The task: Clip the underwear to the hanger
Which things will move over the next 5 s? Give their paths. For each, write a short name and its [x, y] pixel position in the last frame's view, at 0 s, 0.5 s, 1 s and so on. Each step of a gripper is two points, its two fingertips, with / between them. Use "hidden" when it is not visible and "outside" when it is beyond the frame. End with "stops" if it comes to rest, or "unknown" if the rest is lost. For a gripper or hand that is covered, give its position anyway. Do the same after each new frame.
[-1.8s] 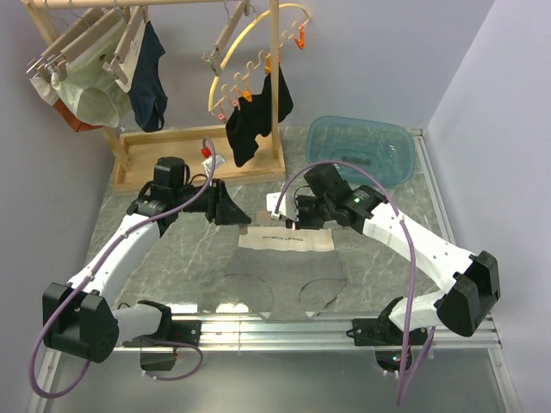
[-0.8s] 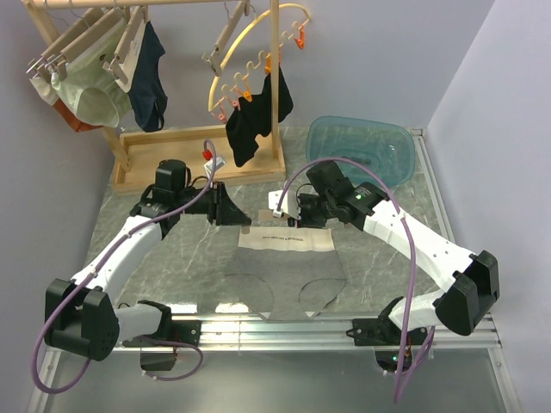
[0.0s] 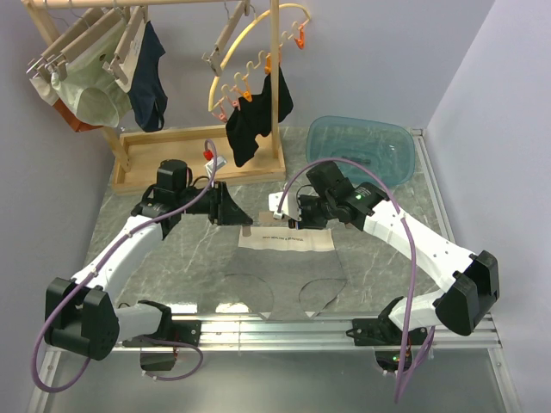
beige wooden clip hanger: [294, 219] [294, 214] [293, 206] [289, 200] [288, 200] [287, 201] [286, 202] [286, 203] [288, 204] [289, 208] [289, 211]
robot's left gripper: [250, 220]/[252, 221] [252, 219]/[252, 219] [251, 210]/[252, 209] [252, 201]/[253, 200] [253, 204]/[254, 203] [253, 205]/[255, 205] [252, 207]/[254, 207] [250, 210]/[251, 209] [251, 211]/[252, 211] [256, 214]/[257, 214] [257, 216]/[258, 216]
robot's right gripper: [299, 224]/[298, 215] [300, 227]/[300, 208] [291, 219]/[296, 200] [266, 224]/[271, 217] [256, 228]/[262, 222] [257, 234]/[264, 226] [255, 232]/[255, 232] stops

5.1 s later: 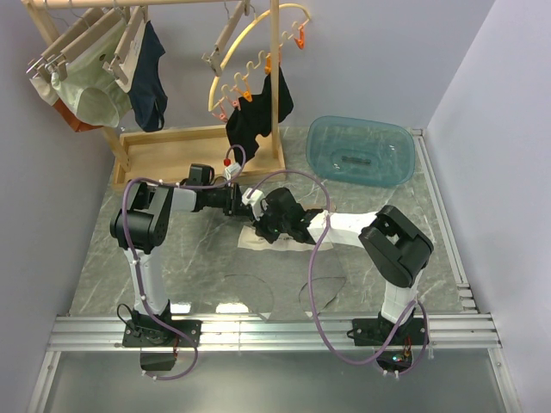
beige wooden clip hanger: [289, 212] [289, 215] [289, 216] [289, 216] [289, 217] [289, 217] [289, 218] [290, 220] stops

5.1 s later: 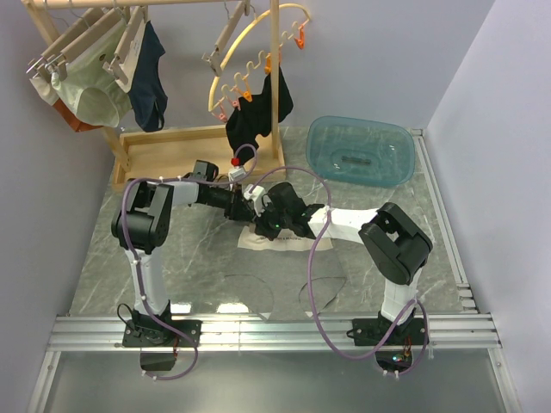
robot's left gripper: [257, 220]/[257, 221] [256, 226]/[256, 227] [257, 225]/[257, 225] [257, 224]/[257, 225] [256, 224]/[257, 226] [252, 218]/[256, 222] [243, 194]/[252, 203] [274, 203]/[281, 220] [299, 206]/[304, 223] [305, 217]/[308, 229] [303, 221]/[304, 228]
robot's right gripper: [256, 232]/[256, 232] [257, 231]/[257, 231] [258, 230]/[258, 230] [261, 228]/[261, 228] [261, 228]/[261, 228] [260, 228]/[260, 228] [258, 227]/[264, 220] [339, 193]/[345, 191] [355, 208]/[360, 210] [352, 211]/[358, 214] [348, 211]/[352, 213]

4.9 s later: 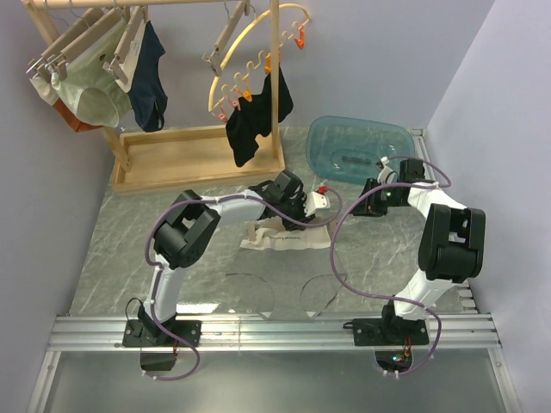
beige wooden clip hanger: [293, 223] [293, 219] [291, 220] [290, 221] [289, 221] [286, 227] [283, 232] [279, 236] [279, 238] stops
robot's left gripper: [303, 222]/[304, 228] [304, 215]/[306, 222] [304, 217]/[306, 224] [303, 218]/[305, 225] [301, 218]/[304, 226] [298, 197]/[305, 212] [315, 201]/[317, 211] [317, 214]/[318, 217] [319, 216]/[319, 217] [317, 217]/[317, 217] [314, 219]/[314, 219]
robot's right gripper: [349, 211]/[353, 213] [339, 210]/[342, 211] [338, 211]/[338, 211] [336, 210]/[338, 211] [335, 210]/[335, 210] [332, 214]/[332, 214] [326, 210]/[326, 210] [319, 212]/[319, 212] [318, 212]/[318, 212] [319, 213]/[322, 210] [325, 217]/[330, 217]

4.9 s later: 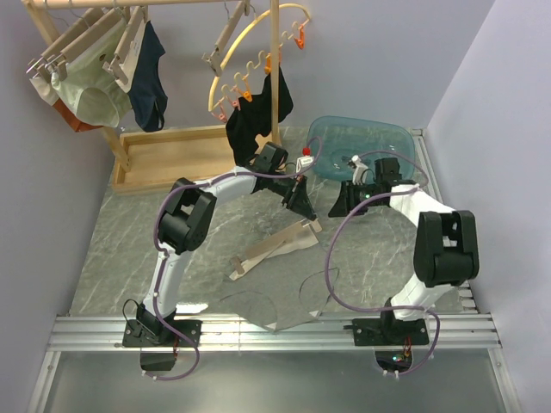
beige wooden clip hanger: [275, 240] [275, 241] [273, 240] [270, 238] stops
robot's left gripper: [315, 218]/[315, 218] [314, 219]/[314, 219] [314, 219]/[314, 219] [308, 215]/[308, 215] [305, 213]/[305, 213] [304, 215]/[304, 215] [303, 216]/[303, 216] [303, 218]/[303, 218] [304, 219]/[304, 220] [303, 210]/[305, 215] [285, 171]/[290, 184]
robot's right gripper: [328, 215]/[334, 214] [307, 225]/[313, 225] [302, 227]/[304, 227] [308, 226]/[308, 226] [311, 229]/[311, 229] [312, 223]/[312, 223] stops

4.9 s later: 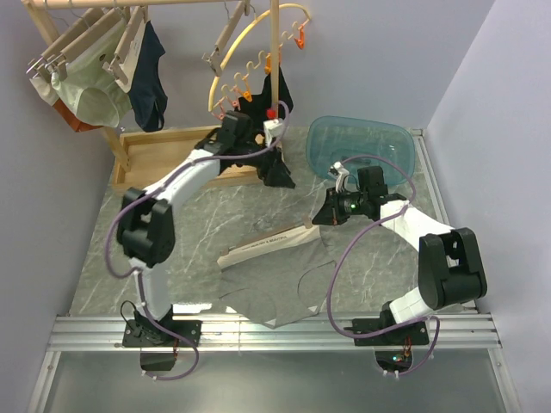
beige wooden clip hanger: [266, 238] [269, 246] [269, 246] [269, 246] [268, 244] [268, 241] [264, 227] [263, 223] [261, 221] [259, 219] [227, 196]
grey underwear with cream waistband: [277, 275] [277, 282] [277, 282] [277, 282] [276, 281] [271, 280] [262, 268] [264, 263] [262, 260] [259, 257] [233, 227]
robot's left gripper: [289, 174]/[295, 186] [252, 197]/[261, 211] [228, 189]/[242, 202] [213, 189]/[227, 196] [213, 191]/[225, 198] [203, 189]/[216, 190] [194, 190]/[211, 194] [210, 187]/[222, 203] [230, 214]/[237, 227] [232, 227]/[236, 233] [225, 223]/[226, 224]
robot's right gripper: [312, 221]/[312, 221] [315, 235]/[321, 232] [289, 229]/[296, 215] [282, 250]/[285, 237] [278, 247]/[281, 236] [279, 245]/[280, 237] [277, 229]/[277, 220] [278, 222]/[277, 212] [273, 219]/[272, 210] [272, 216]/[270, 207] [272, 220]/[270, 192]

